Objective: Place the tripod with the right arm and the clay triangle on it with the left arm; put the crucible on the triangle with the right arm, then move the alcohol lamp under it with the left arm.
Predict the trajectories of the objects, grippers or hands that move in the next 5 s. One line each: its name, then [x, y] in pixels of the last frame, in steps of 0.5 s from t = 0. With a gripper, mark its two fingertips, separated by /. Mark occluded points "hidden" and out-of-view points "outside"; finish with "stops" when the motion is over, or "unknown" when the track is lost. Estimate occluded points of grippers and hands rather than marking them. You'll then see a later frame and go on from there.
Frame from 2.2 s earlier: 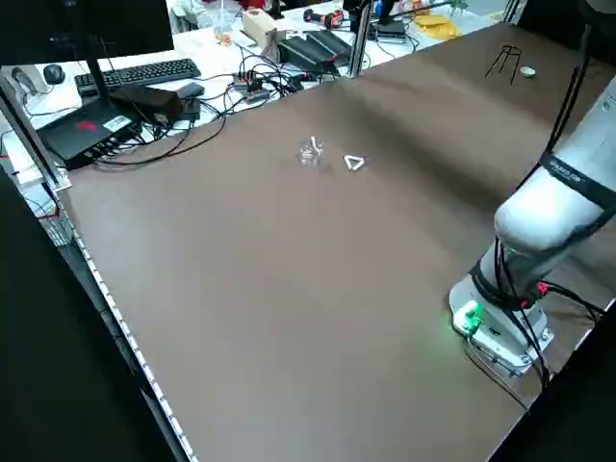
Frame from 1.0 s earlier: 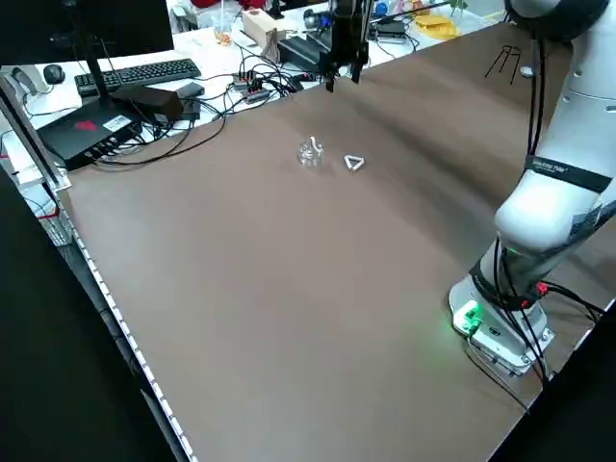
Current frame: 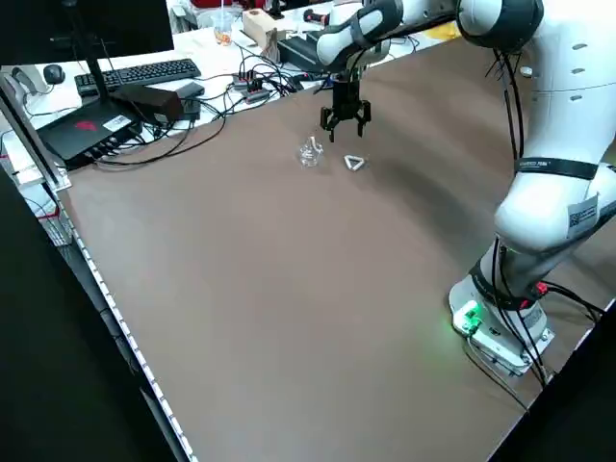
black wire tripod: [505, 64] [503, 65] [502, 66] [500, 67] [499, 67] [499, 67] [495, 63] [491, 58] [479, 65] [460, 83] [440, 102]
white clay triangle: [354, 163] [354, 163] [354, 163] [354, 163] [354, 163] [354, 163] [354, 153] [354, 142] [362, 125] [378, 102] [394, 78]
robot's left gripper: [359, 136]/[333, 141] [360, 150]/[337, 154] [356, 153]/[338, 156] [354, 157]/[339, 159] [353, 160]/[340, 162] [349, 161]/[346, 162] [348, 159]/[345, 160] [351, 139]/[348, 140] [363, 115]/[360, 116] [377, 85]/[374, 87] [393, 65]/[391, 68]
robot's right gripper: [521, 30]/[512, 34] [518, 40]/[511, 44] [518, 48]/[511, 51] [515, 51]/[512, 52] [514, 51]/[512, 52] [513, 51]/[512, 52] [514, 48]/[513, 49] [510, 40]/[509, 41] [493, 55]/[492, 55] [471, 73]/[470, 73] [452, 91]/[451, 91]

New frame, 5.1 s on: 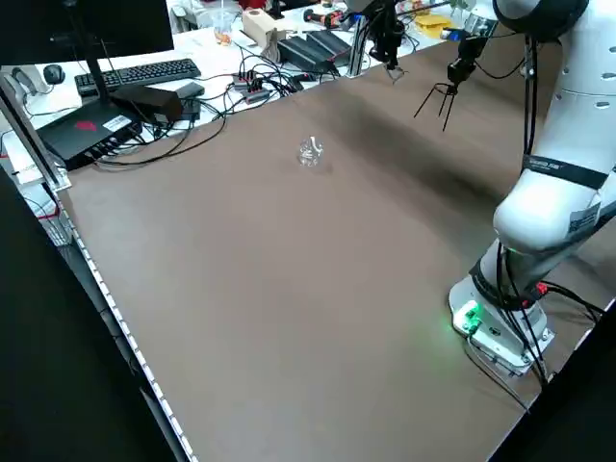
white clay triangle: [396, 75] [402, 79] [409, 83] [415, 84] [418, 78] [422, 72] [427, 70] [436, 69] [449, 70] [449, 78] [448, 84]
robot's left gripper: [394, 65]/[392, 68] [404, 67]/[402, 69] [410, 74]/[408, 77] [413, 75]/[411, 77] [420, 62]/[418, 65] [417, 66]/[416, 69] [420, 65]/[419, 68] [430, 62]/[429, 65] [446, 65]/[444, 68] [446, 74]/[445, 77] [447, 81]/[446, 84]
robot's right gripper: [452, 92]/[451, 92] [451, 96]/[450, 96] [451, 99]/[450, 99] [451, 97]/[449, 97] [452, 98]/[450, 98] [457, 95]/[443, 94] [465, 75]/[451, 73] [494, 33]/[481, 34] [511, 28]/[503, 31] [523, 35]/[518, 37] [526, 48]/[522, 50]

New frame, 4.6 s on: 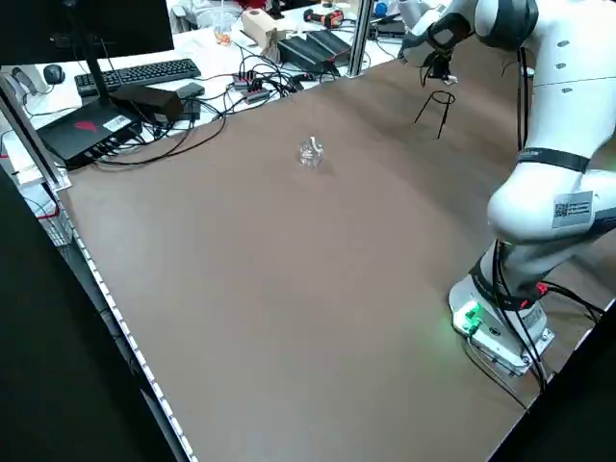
white clay triangle: [449, 80] [448, 85] [447, 91] [445, 94] stops
robot's left gripper: [446, 75]/[445, 78] [445, 83]/[444, 86] [443, 87]/[442, 90] [445, 88]/[444, 91] [447, 85]/[442, 94] [434, 75]/[424, 90] [386, 60]/[369, 73] [346, 75]/[324, 85] [310, 89]/[284, 98] [287, 115]/[258, 123] [286, 128]/[257, 135]
robot's right gripper: [526, 38]/[522, 40] [525, 49]/[521, 51] [530, 58]/[527, 60] [528, 64]/[526, 66] [527, 68]/[526, 69] [528, 70]/[527, 71] [525, 69]/[525, 69] [517, 62]/[517, 62] [505, 48]/[505, 48] [487, 55]/[487, 55] [463, 64]/[462, 63]

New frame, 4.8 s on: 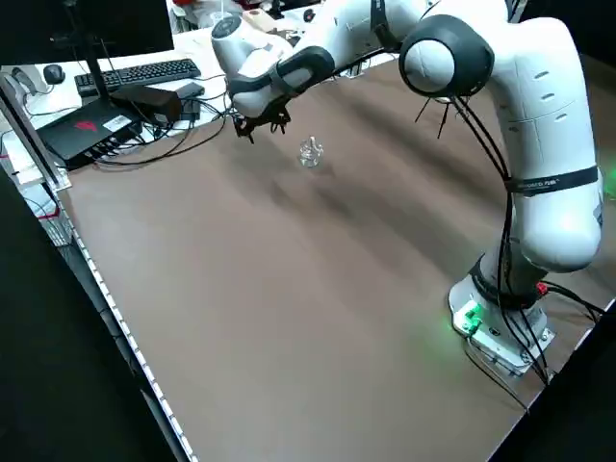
robot's left gripper: [283, 129]/[254, 138] [287, 125]/[258, 128] [296, 122]/[270, 120] [298, 142]/[275, 134] [304, 149]/[282, 138] [312, 155]/[290, 145] [319, 157]/[297, 146] [324, 157]/[303, 146] [328, 150]/[311, 140] [372, 131]/[359, 119] [403, 130]/[391, 120]
robot's right gripper: [471, 57]/[471, 57] [453, 76]/[452, 76] [451, 83]/[450, 83] [450, 90]/[450, 89] [450, 91]/[449, 91] [450, 91]/[448, 90] [450, 89]/[447, 87] [449, 85]/[446, 83] [453, 80]/[449, 78] [470, 50]/[466, 48] [510, 18]/[507, 17]

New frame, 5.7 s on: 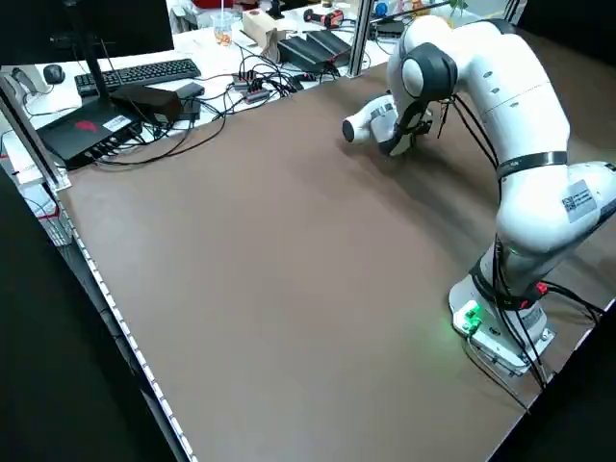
glass alcohol lamp: [423, 115] [425, 120] [425, 122] [423, 122] [418, 118] [413, 116] [416, 116] [419, 116] [423, 117] [431, 118] [435, 120]
robot's left gripper: [429, 121]/[415, 112] [430, 125]/[415, 116] [430, 128]/[416, 119] [428, 128]/[411, 116] [414, 126]/[397, 114] [410, 127]/[393, 115] [412, 124]/[401, 116] [417, 124]/[406, 117] [422, 125]/[412, 118] [428, 124]/[417, 117] [436, 121]/[425, 114]

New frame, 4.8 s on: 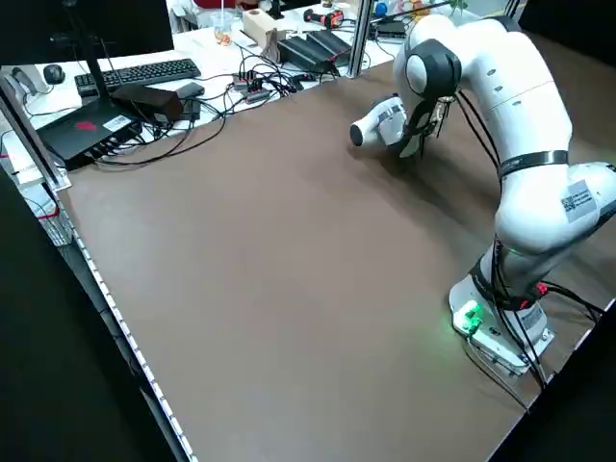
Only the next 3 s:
robot's left gripper: [434, 122]/[423, 115] [432, 123]/[417, 114] [403, 115]/[384, 105] [392, 79]/[370, 77] [394, 38]/[365, 48] [393, 28]/[363, 39] [381, 33]/[351, 33]

